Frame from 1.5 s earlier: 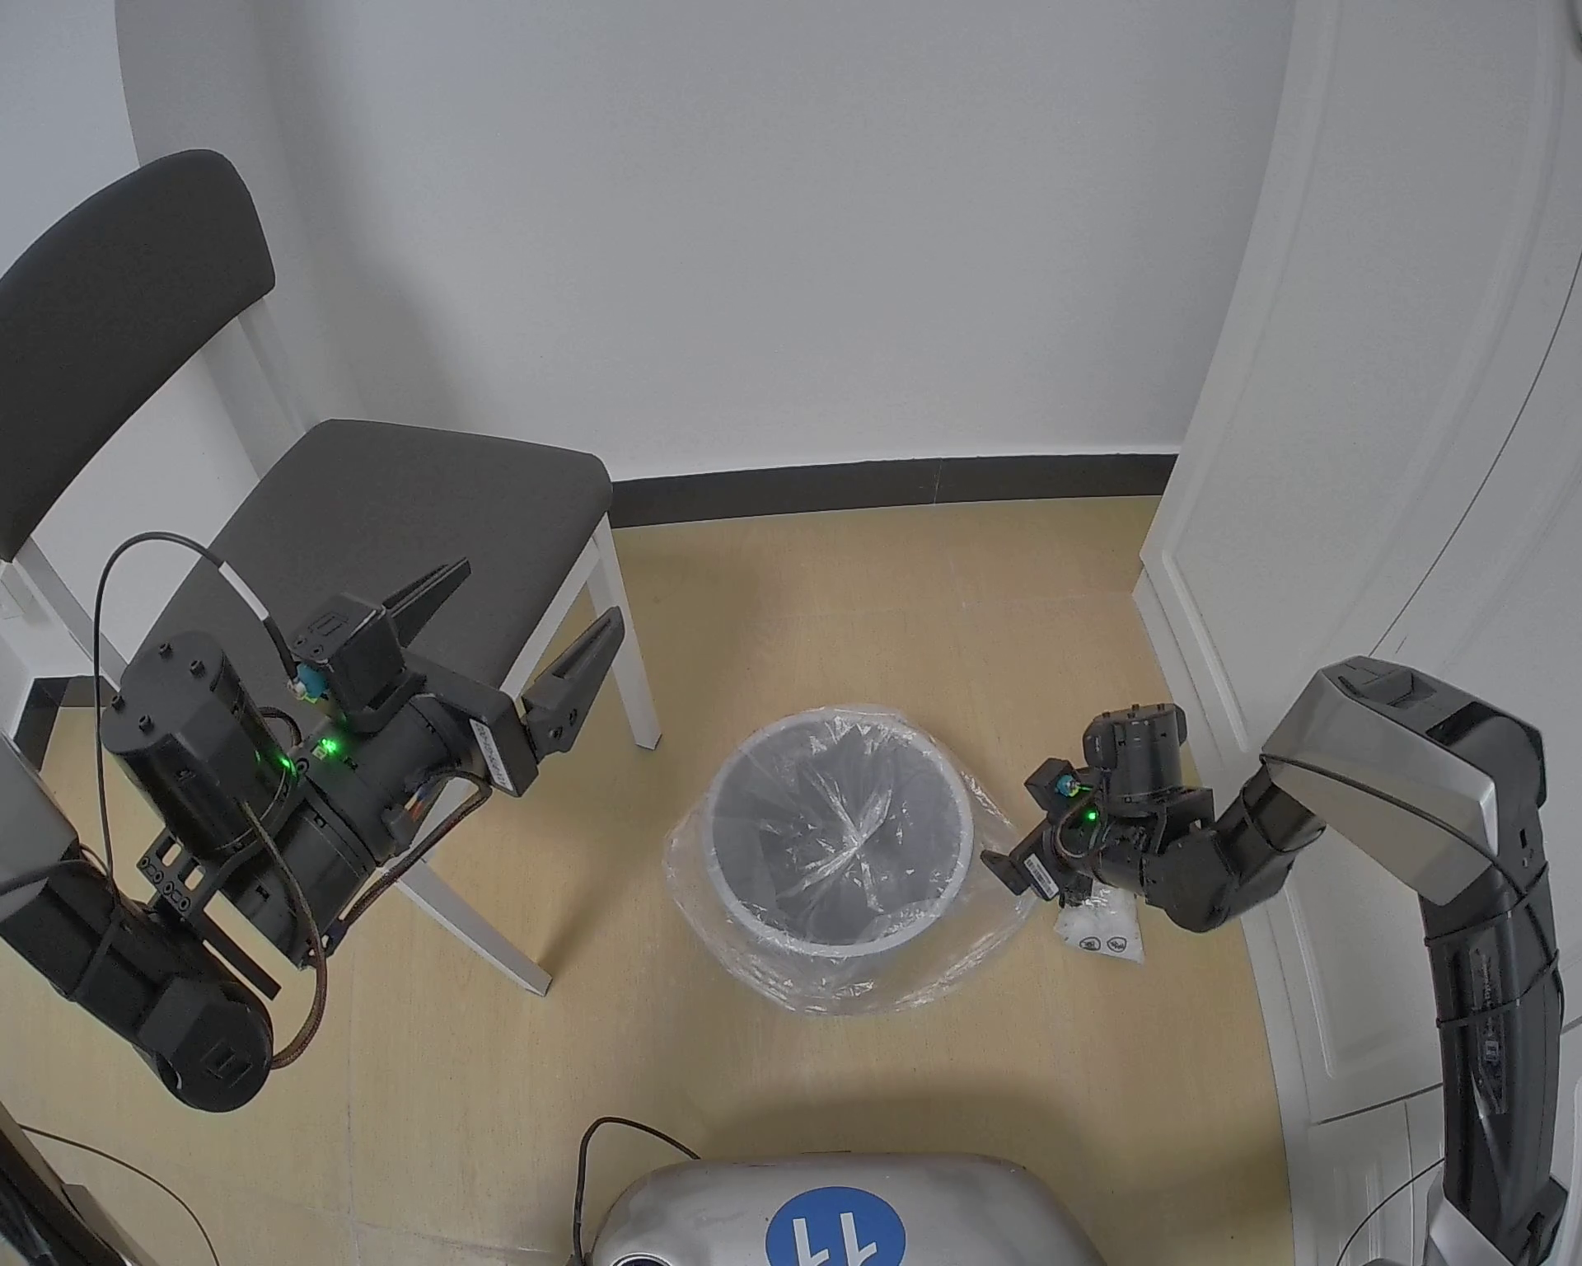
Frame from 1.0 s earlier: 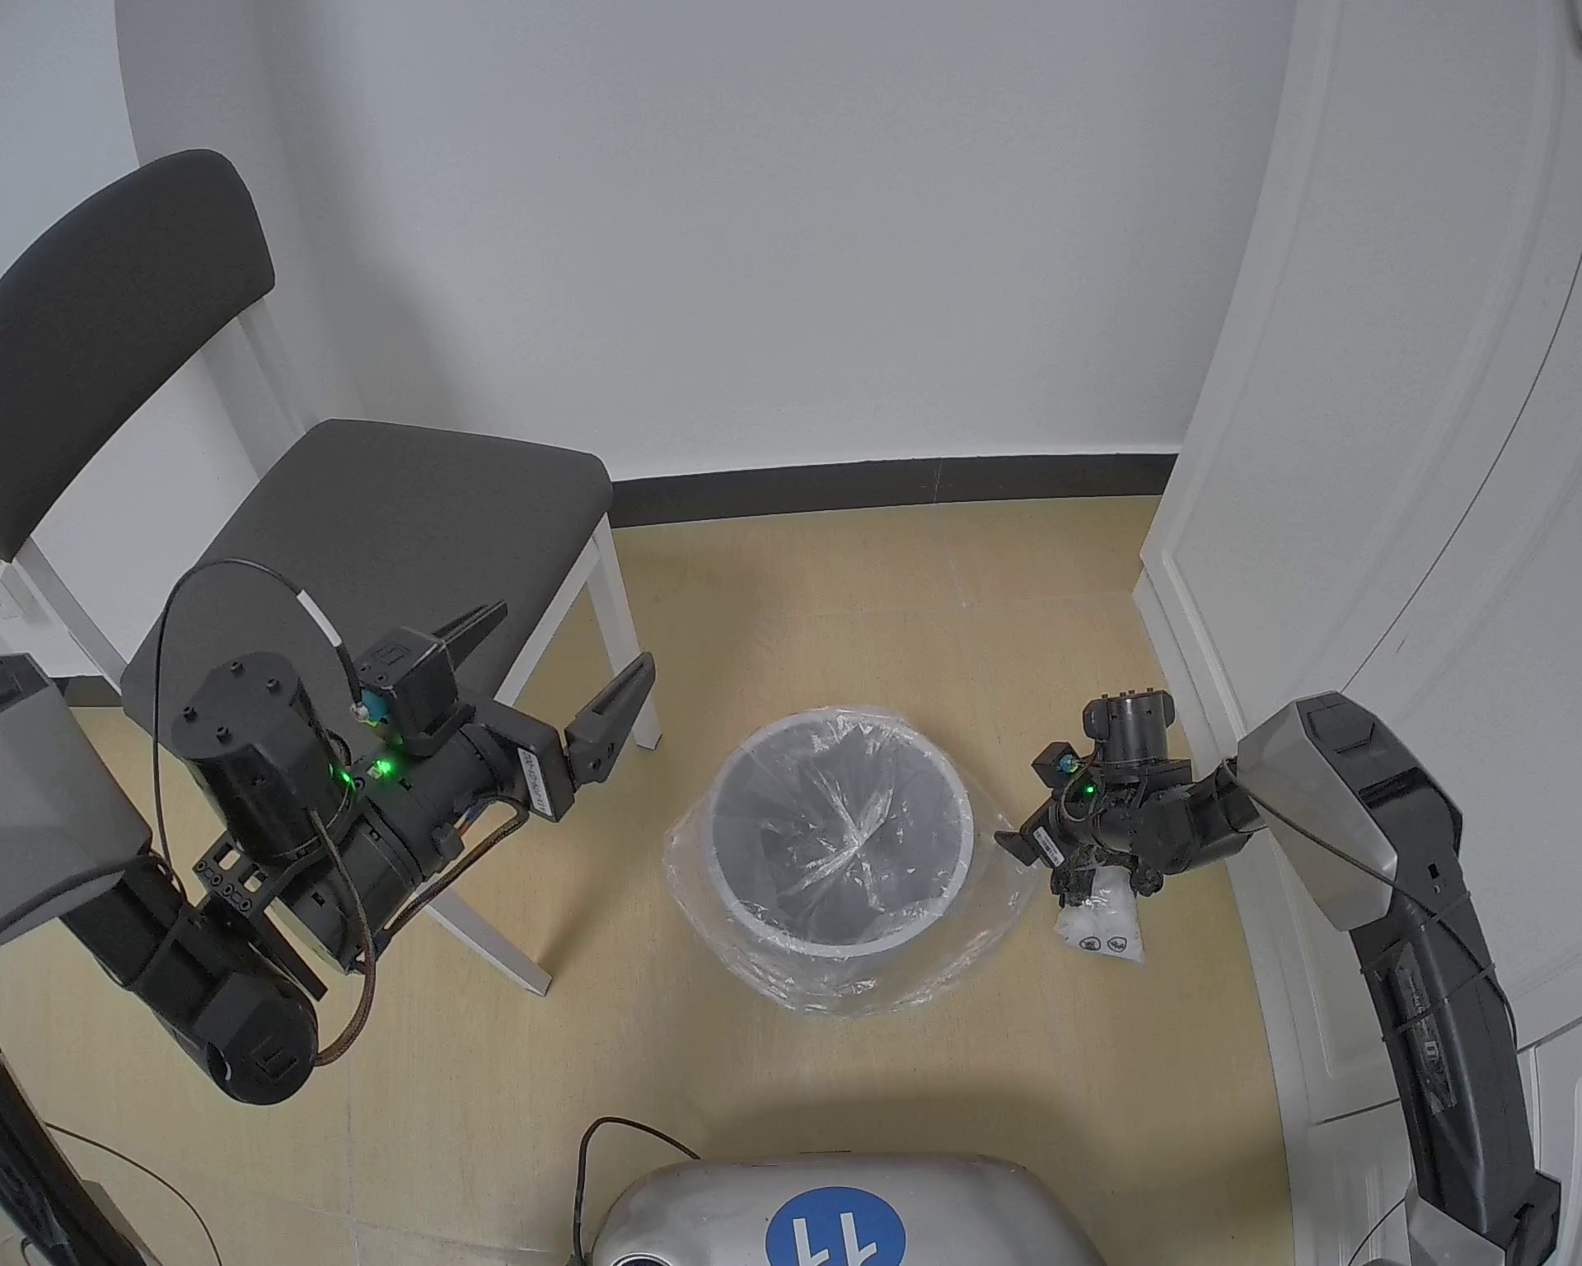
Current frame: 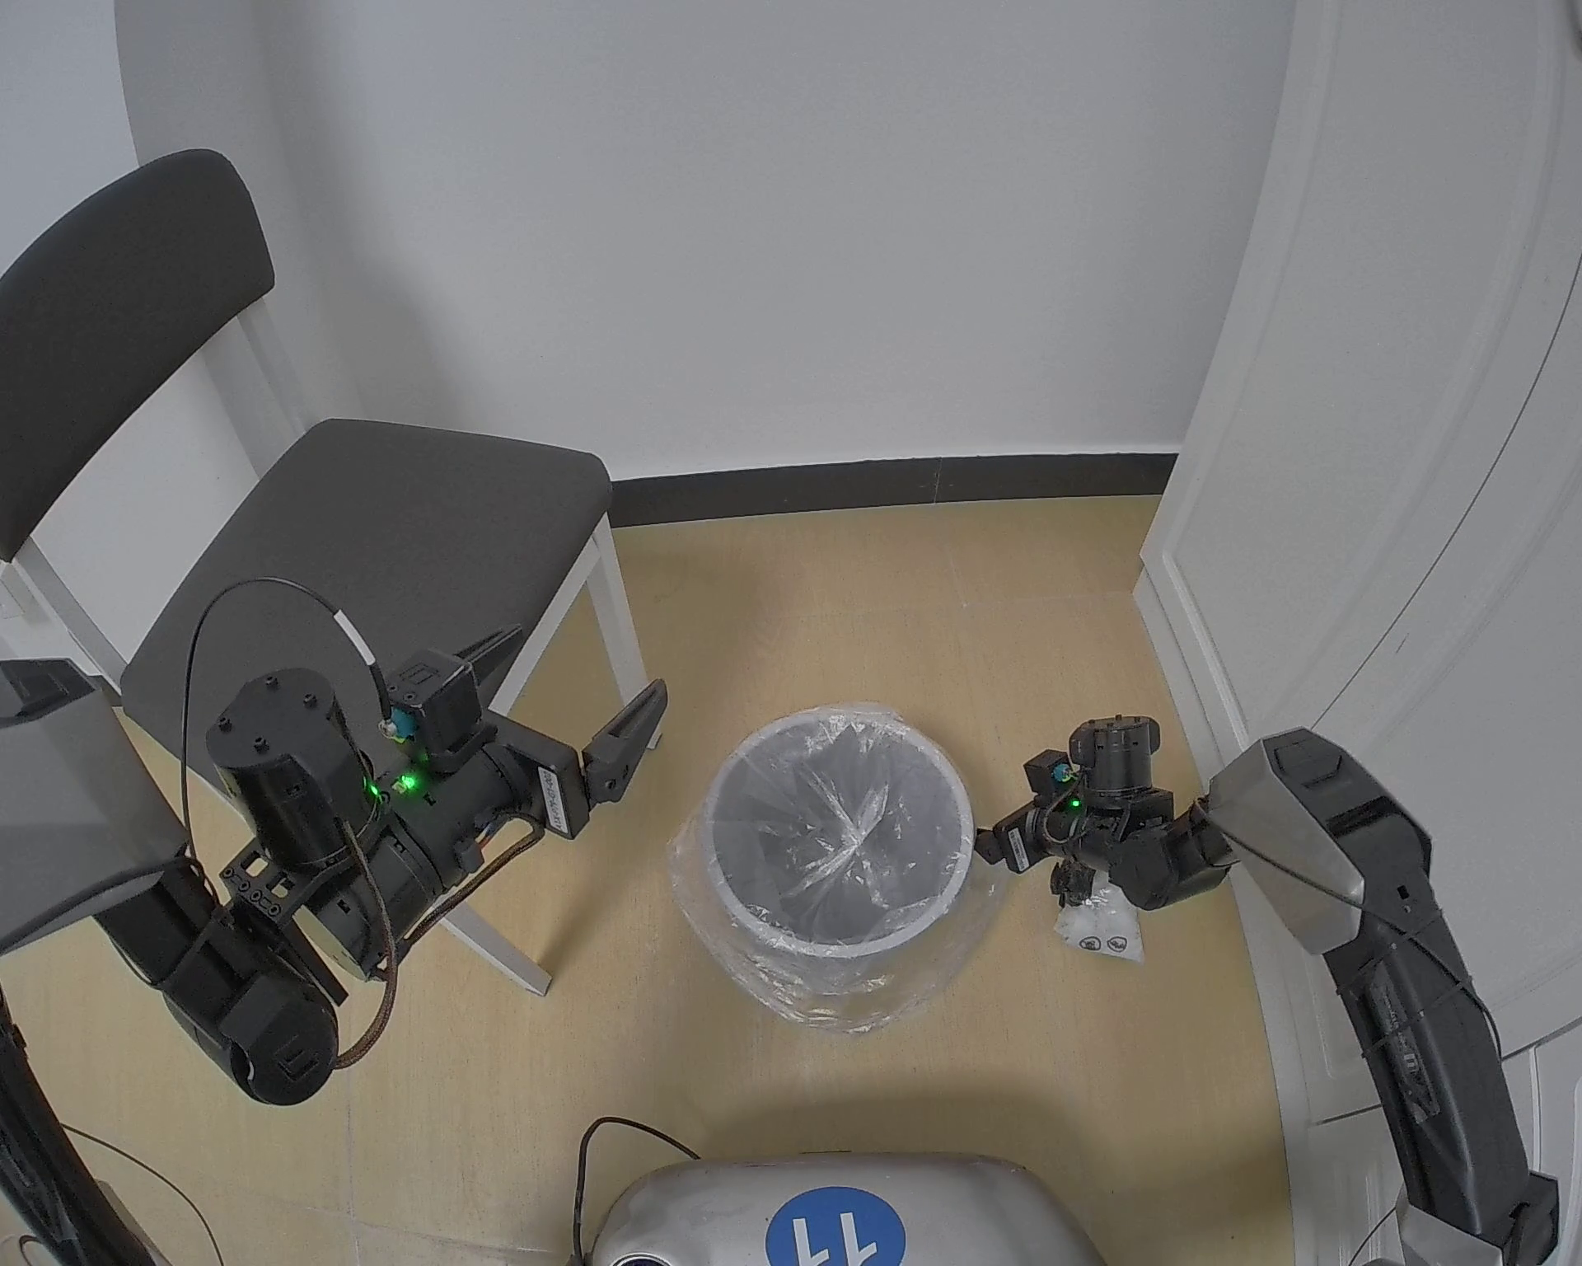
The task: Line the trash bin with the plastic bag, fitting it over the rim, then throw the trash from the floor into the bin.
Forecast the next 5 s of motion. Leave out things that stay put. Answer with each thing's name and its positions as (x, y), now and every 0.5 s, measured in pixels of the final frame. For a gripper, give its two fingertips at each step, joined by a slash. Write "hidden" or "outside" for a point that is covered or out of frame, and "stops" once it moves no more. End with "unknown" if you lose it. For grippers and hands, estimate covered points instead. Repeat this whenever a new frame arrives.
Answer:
robot's left gripper: (518, 643)/(655, 694) (471, 614)/(616, 671) (362, 542)/(508, 581) (299, 512)/(436, 522) (315, 557)/(452, 570) (334, 581)/(471, 600) (350, 597)/(489, 619) (355, 606)/(495, 631) (358, 608)/(498, 634) (375, 619)/(517, 649) (380, 618)/(525, 651)
robot's right gripper: (967, 830)/(1039, 785) (1044, 833)/(1128, 785) (1131, 776)/(1226, 759) (1124, 711)/(1211, 716) (1083, 800)/(1163, 803) (1066, 851)/(1146, 851) (1060, 860)/(1138, 861) (1062, 888)/(1141, 888) (1096, 888)/(1109, 888) (1107, 887)/(1113, 887) (1121, 855)/(1128, 855)

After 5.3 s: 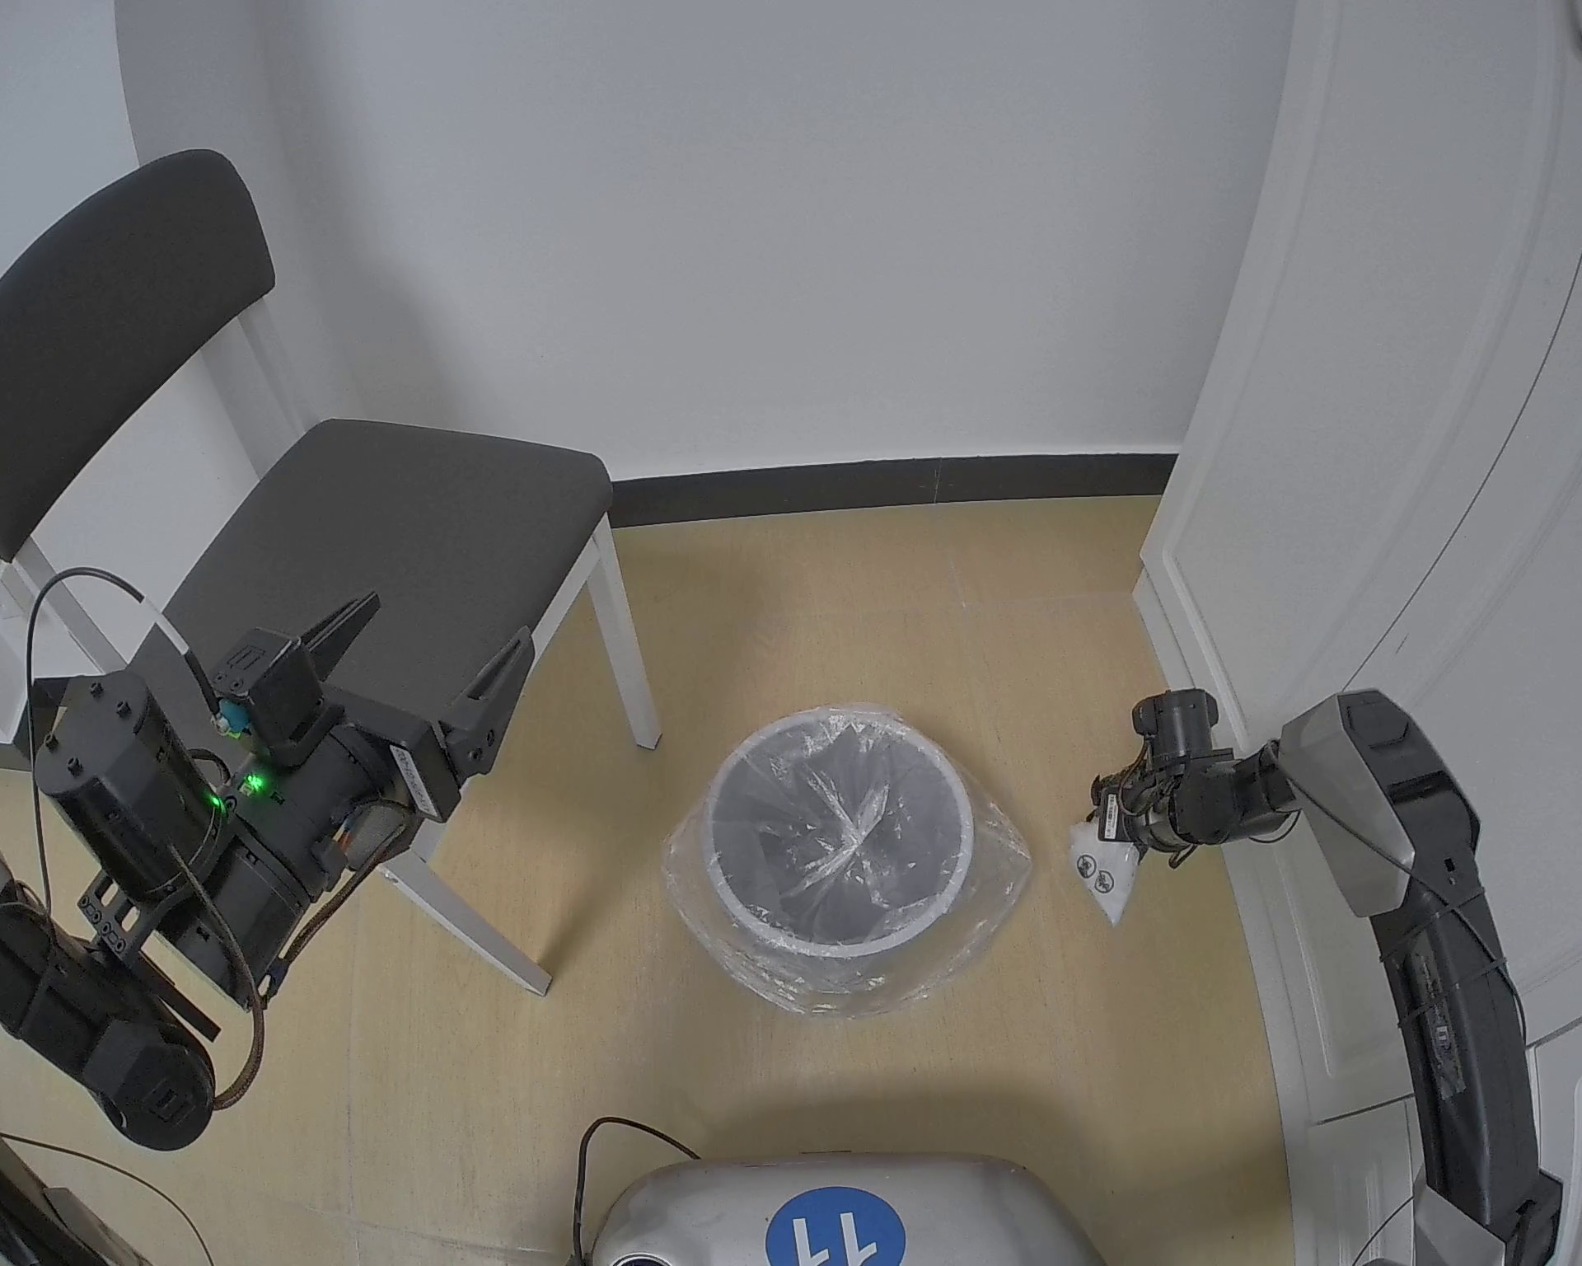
crumpled black plastic: (1140, 806) (1101, 691) (1053, 607) (969, 651) (884, 696) (833, 738) (831, 777) (830, 801) (828, 764) (821, 745) (807, 772)
white printed wrapper: (1107, 863) (1063, 760) (1013, 686) (938, 727) (863, 769) (819, 808) (820, 844) (820, 867) (816, 836) (810, 815) (824, 830)
robot's left gripper: (375, 610)/(522, 645) (372, 612)/(519, 650) (373, 620)/(521, 663) (395, 646)/(547, 707) (406, 669)/(559, 739) stops
robot's right gripper: (1131, 821)/(1138, 821) (1124, 733)/(1131, 734) (1051, 629)/(1059, 629) (931, 670)/(940, 667) (876, 740)/(884, 735) (844, 784)/(851, 780) (844, 817)/(851, 812) (845, 835)/(852, 830) (846, 797)/(853, 792) (841, 772)/(849, 767) (795, 803)/(890, 745)

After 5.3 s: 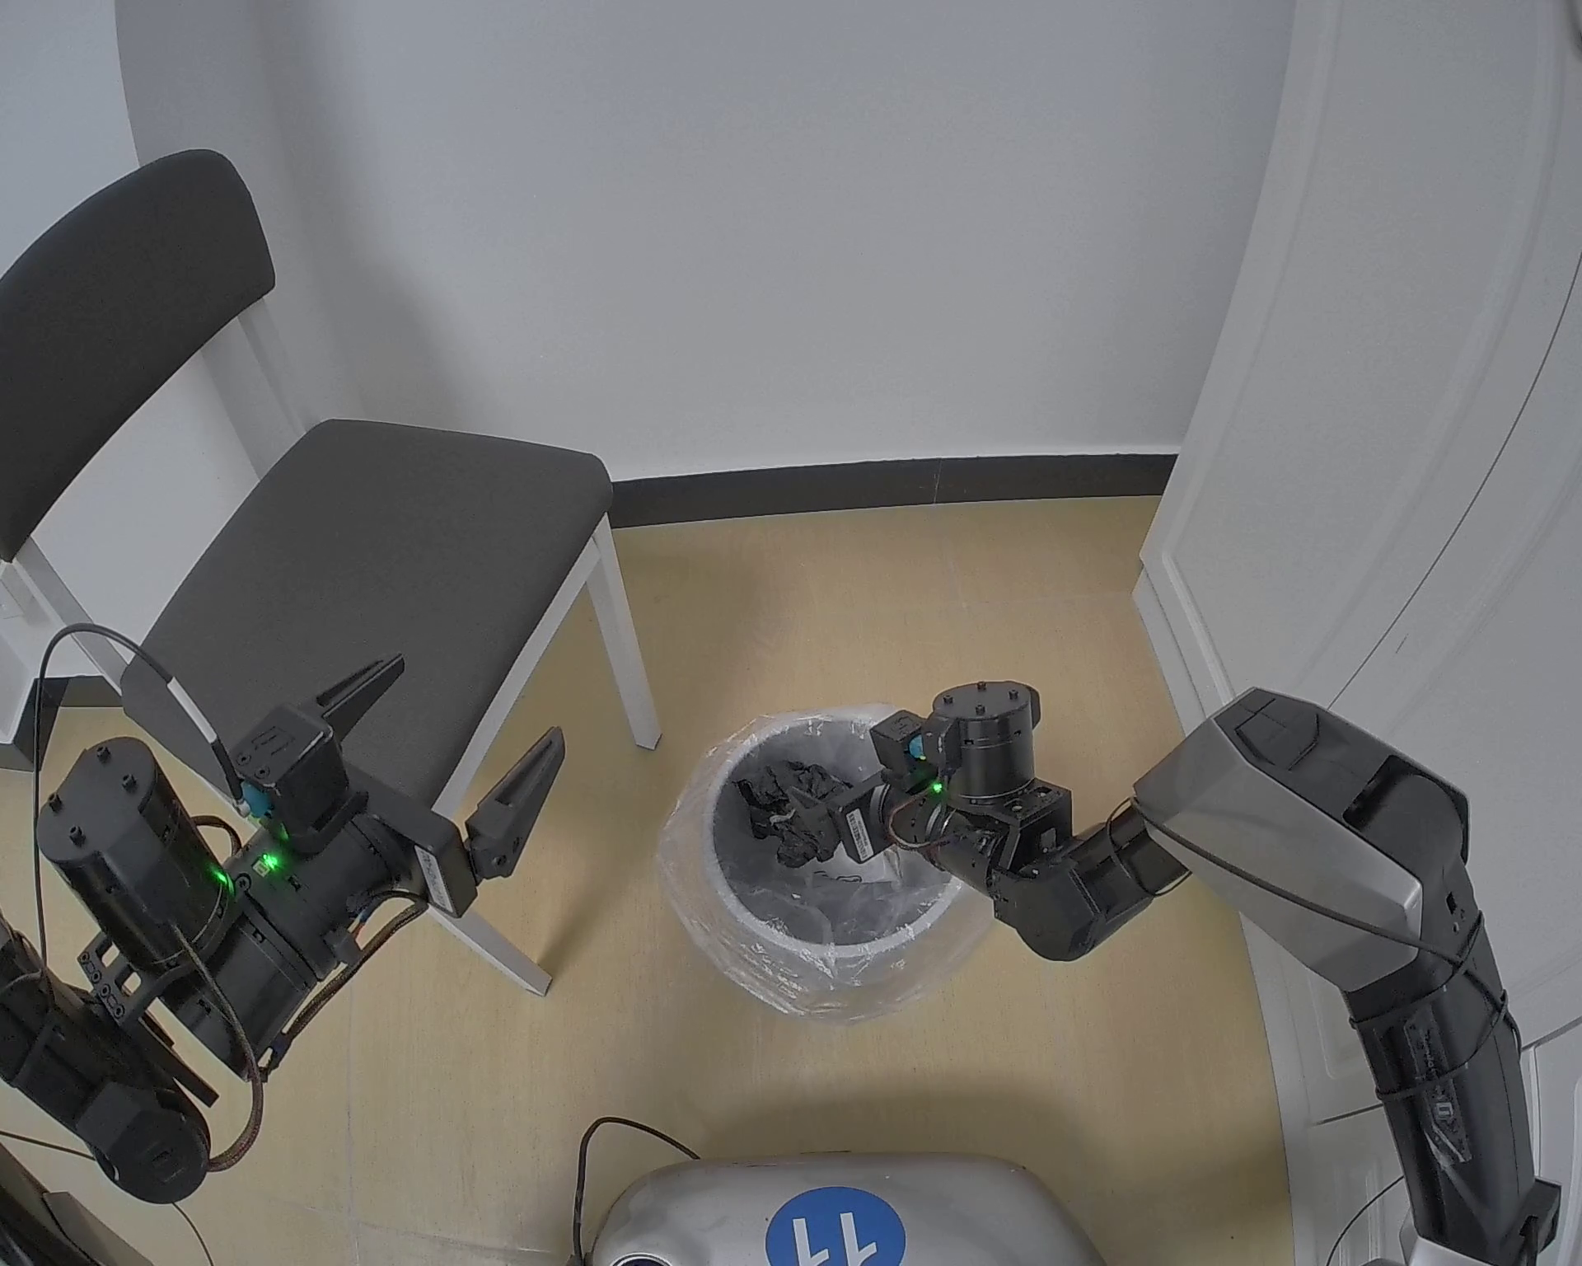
robot's left gripper: (401, 672)/(553, 743) (407, 683)/(558, 755) (423, 704)/(572, 777) (435, 715)/(583, 789) (433, 715)/(581, 788) (434, 716)/(581, 790) (440, 724)/(586, 798) (455, 746)/(598, 820) (457, 750)/(599, 824) (450, 745)/(595, 821) (434, 736)/(586, 825)
robot's right gripper: (798, 793)/(894, 735) (878, 783)/(976, 729) (999, 824)/(1091, 773) (994, 897)/(1076, 842) (959, 870)/(1038, 818) (992, 868)/(1068, 817) (1026, 822)/(1100, 777) (983, 868)/(1053, 822) (964, 871)/(1034, 823) (1000, 858)/(1074, 814) (1048, 831)/(1130, 788)

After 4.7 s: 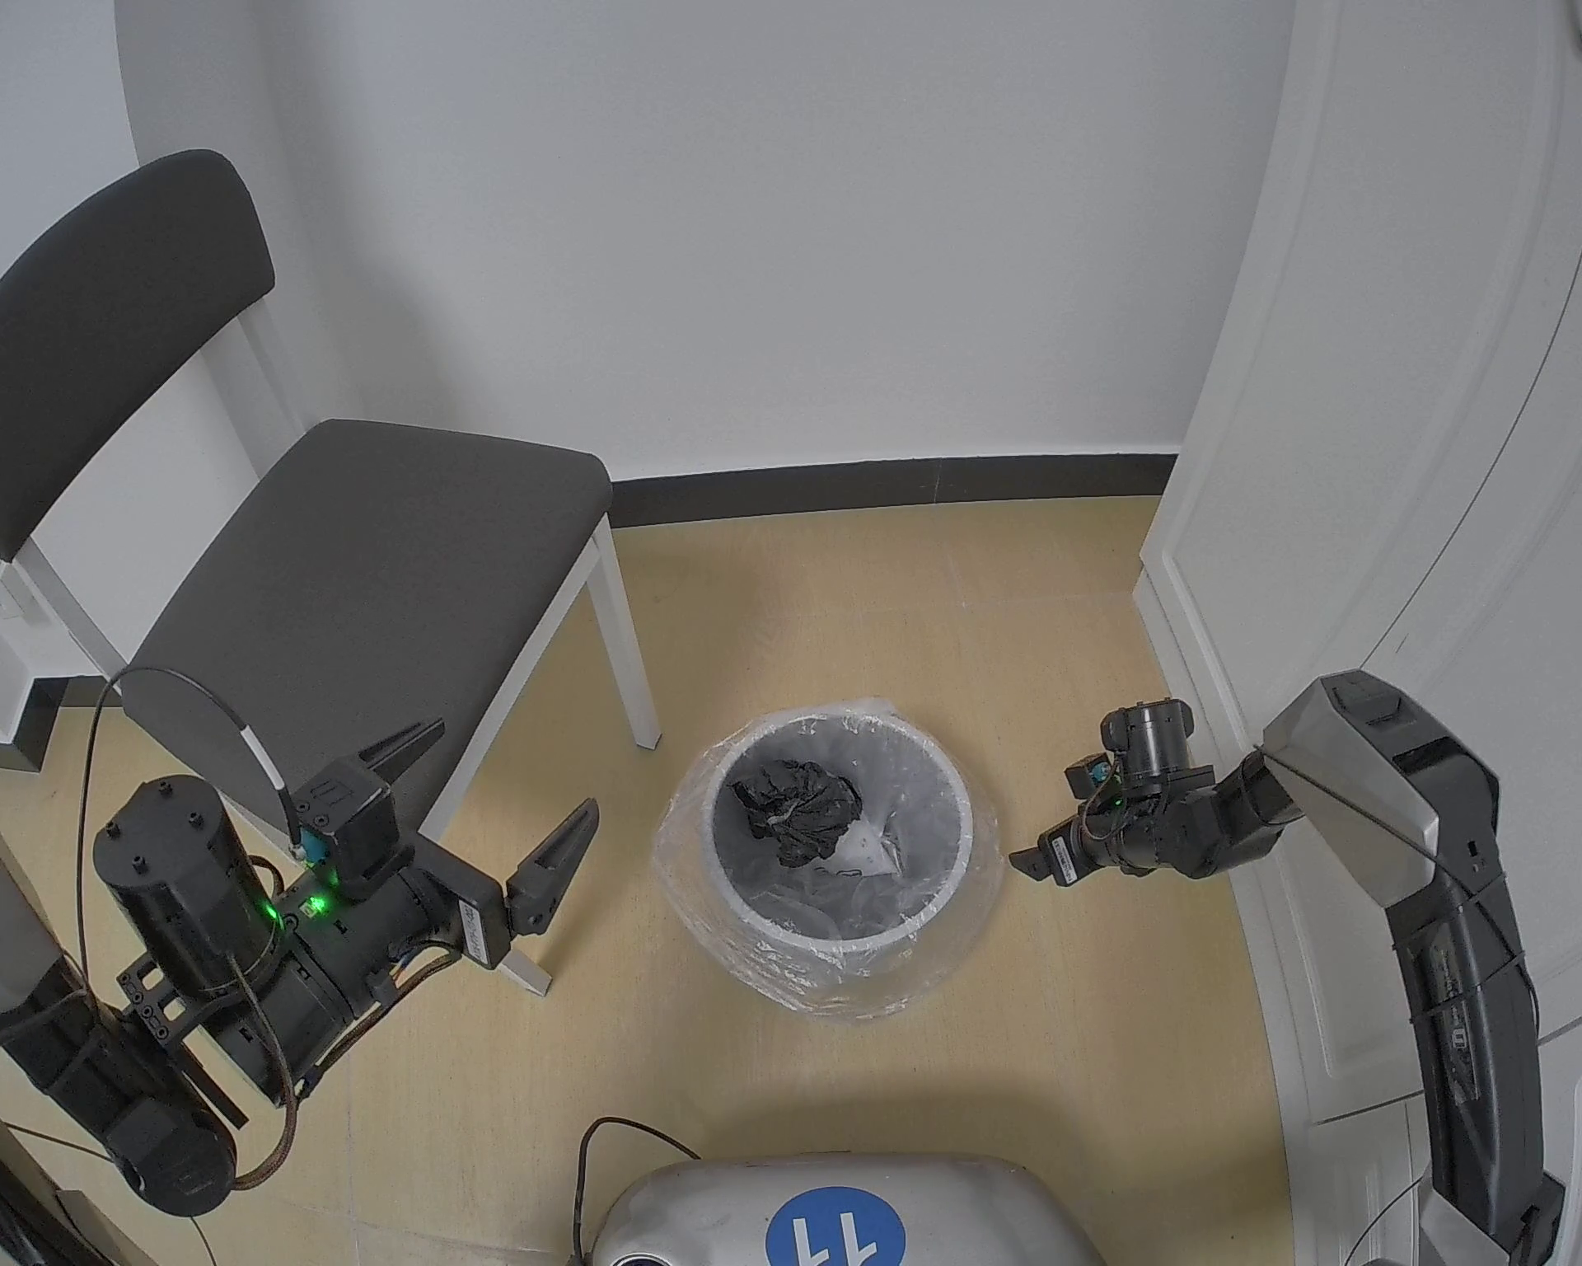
robot's left gripper: (440, 735)/(587, 812) (425, 736)/(579, 832) (353, 682)/(503, 752) (263, 599)/(408, 601) (164, 507)/(304, 495) outside/(110, 415) outside outside stops
robot's right gripper: (1018, 857)/(1094, 813) (1075, 812)/(1164, 772) (1217, 733)/(1322, 717) (1330, 569)/(1426, 589) (1397, 479)/(1492, 507) (1498, 534)/outside outside outside outside stops

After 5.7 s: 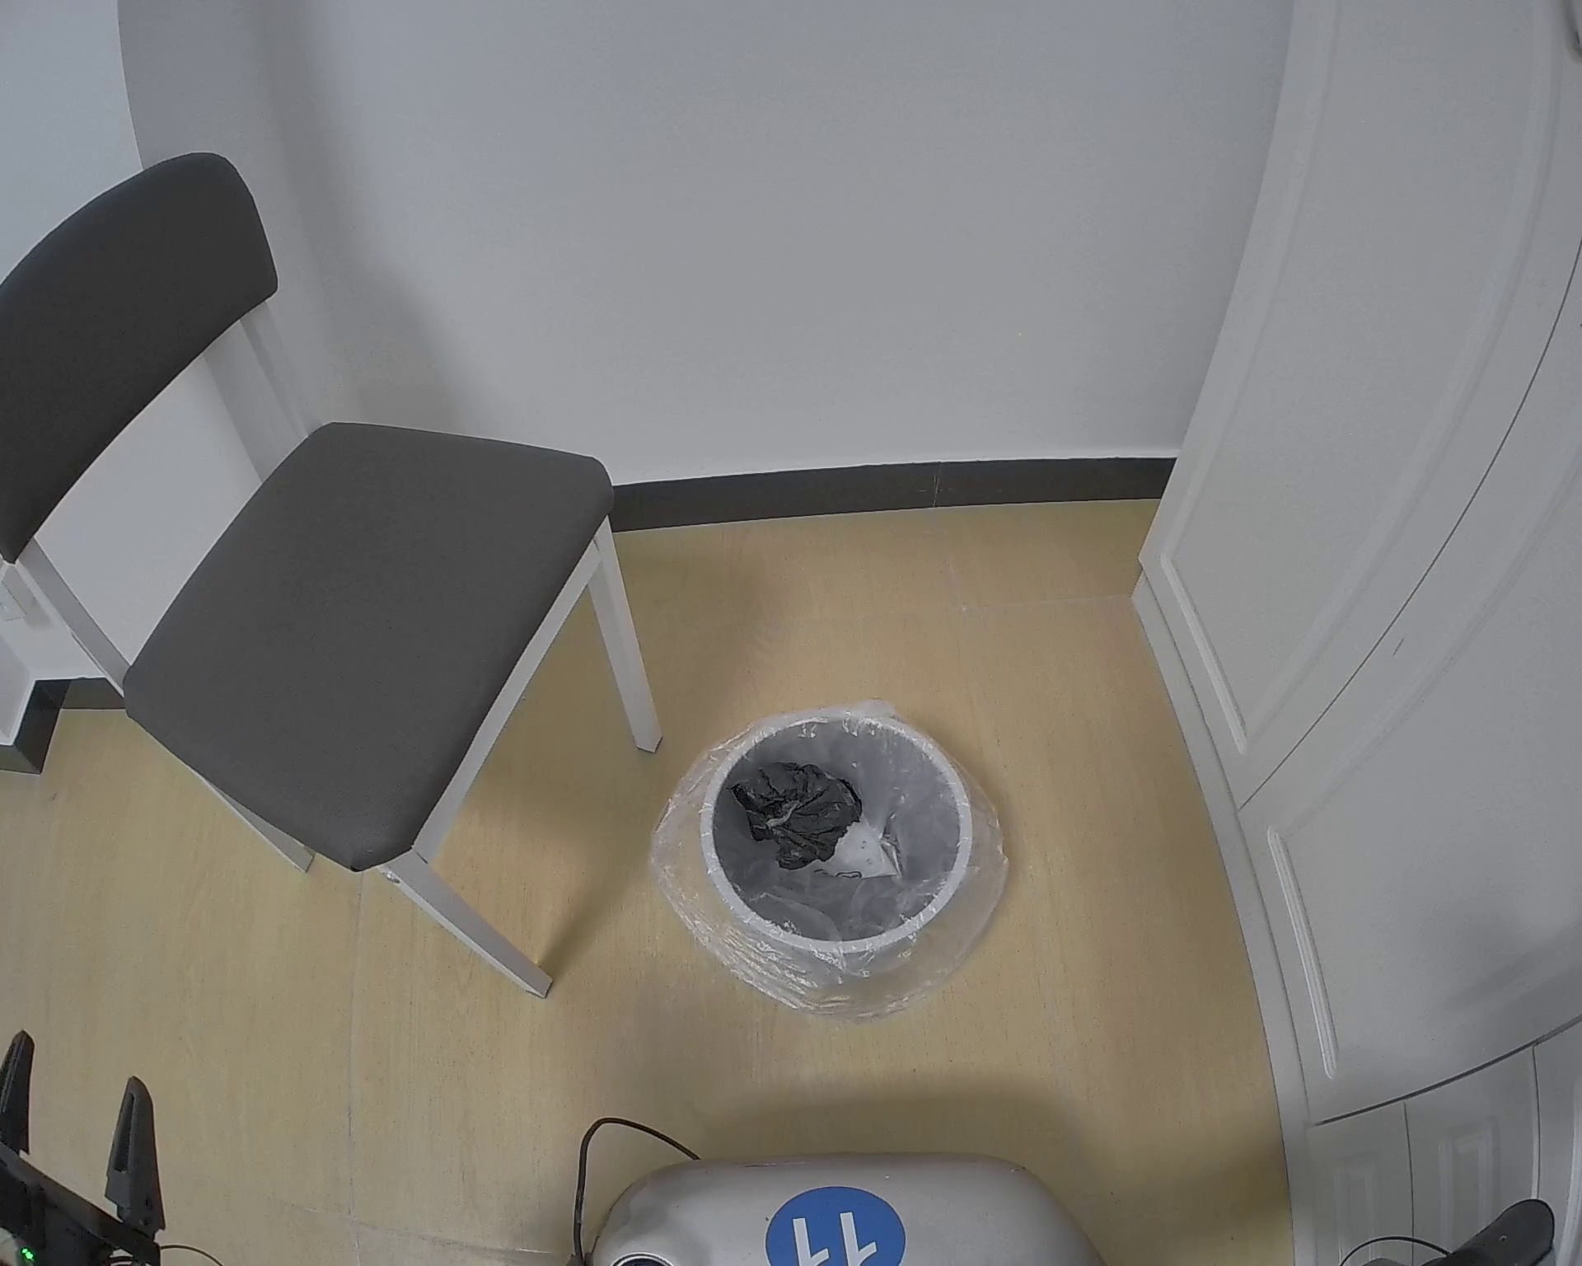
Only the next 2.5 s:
robot's left gripper: (32, 1041)/(139, 1083) (71, 1060)/(184, 1120) stops
robot's right gripper: outside outside (1513, 1035)/(1580, 1003) (1490, 1060)/(1564, 1008) (1475, 1076)/(1560, 1011) (1474, 1076)/(1559, 1020)

